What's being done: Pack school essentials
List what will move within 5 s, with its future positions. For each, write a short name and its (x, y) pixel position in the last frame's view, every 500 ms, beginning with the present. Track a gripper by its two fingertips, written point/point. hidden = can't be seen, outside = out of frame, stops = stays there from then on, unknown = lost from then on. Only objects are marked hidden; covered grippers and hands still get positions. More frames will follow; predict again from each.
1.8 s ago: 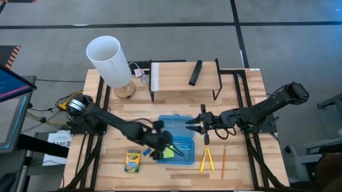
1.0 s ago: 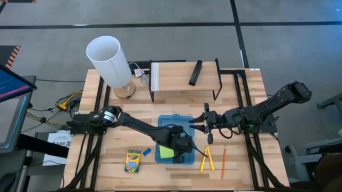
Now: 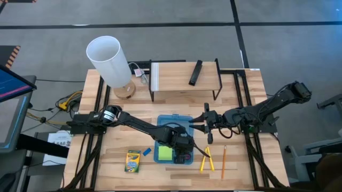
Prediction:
robot's left gripper: (185, 146)/(185, 150) (185, 157)/(183, 161) (170, 151)/(170, 154) (153, 138)/(153, 141) (146, 134)/(146, 137) (147, 129)/(147, 132) (146, 122)/(145, 125) (143, 124)/(142, 127) stops

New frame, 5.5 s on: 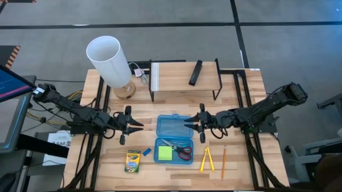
robot's right gripper: (184, 125)/(185, 121) (185, 125)/(185, 120) (200, 138)/(201, 134) (208, 156)/(210, 152) (208, 164)/(211, 161) (211, 167)/(214, 162) (210, 168)/(215, 161) stops

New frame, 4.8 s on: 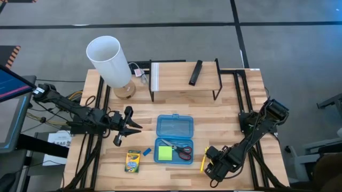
yellow marker: (211, 159) hidden hidden hidden (211, 159) hidden (211, 158) (212, 154) (212, 147) (209, 148) (208, 148)
robot's right gripper: (210, 168)/(216, 161) (209, 166)/(215, 160) (209, 166)/(215, 160) (210, 167)/(216, 161) (210, 169)/(216, 163) (209, 167)/(215, 162) (211, 162)/(213, 160) (212, 156)/(214, 155) (213, 149)/(214, 148) stops

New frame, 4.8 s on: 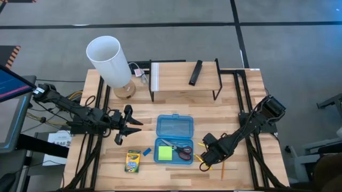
yellow marker: (208, 148) (208, 148) (209, 147) (209, 146) (209, 146) (209, 145) (204, 144) (191, 142) (178, 146) (176, 151) (175, 158)
robot's right gripper: (213, 148)/(213, 148) (215, 152)/(217, 149) (217, 154)/(221, 147) (216, 152)/(218, 148) (217, 151)/(218, 149) (218, 151)/(218, 149) (218, 150)/(219, 148) (201, 150)/(201, 148) (183, 149)/(183, 146) (184, 156)/(184, 154) (188, 157)/(189, 149)

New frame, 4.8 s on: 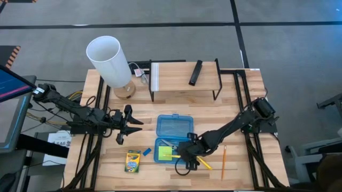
yellow marker: (203, 162) (203, 162) (203, 162) (203, 161) (204, 159) (206, 151) (210, 144) (216, 139) stops
robot's right gripper: (184, 158)/(185, 152) (200, 165)/(201, 157) (207, 169)/(210, 162) (207, 169)/(210, 161) (208, 159)/(211, 155) (211, 152)/(212, 151) (215, 148)/(216, 146) (213, 145)/(214, 144) (216, 143)/(219, 139) (217, 144)/(219, 142) (217, 143)/(218, 142)

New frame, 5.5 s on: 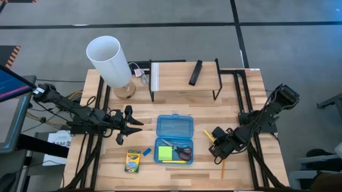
yellow marker: (212, 139) (195, 138) (187, 132) (182, 125) (177, 119) (178, 120) (178, 120) (180, 123) (177, 133) (177, 145) (176, 154)
robot's right gripper: (214, 143)/(215, 143) (205, 142)/(206, 141) (193, 141)/(193, 140) (184, 129)/(185, 127) (177, 125)/(178, 121) (178, 123)/(179, 119) (180, 121)/(180, 121) (179, 122)/(180, 121) (177, 132)/(177, 131) (178, 149)/(178, 147) (181, 150)/(183, 146)

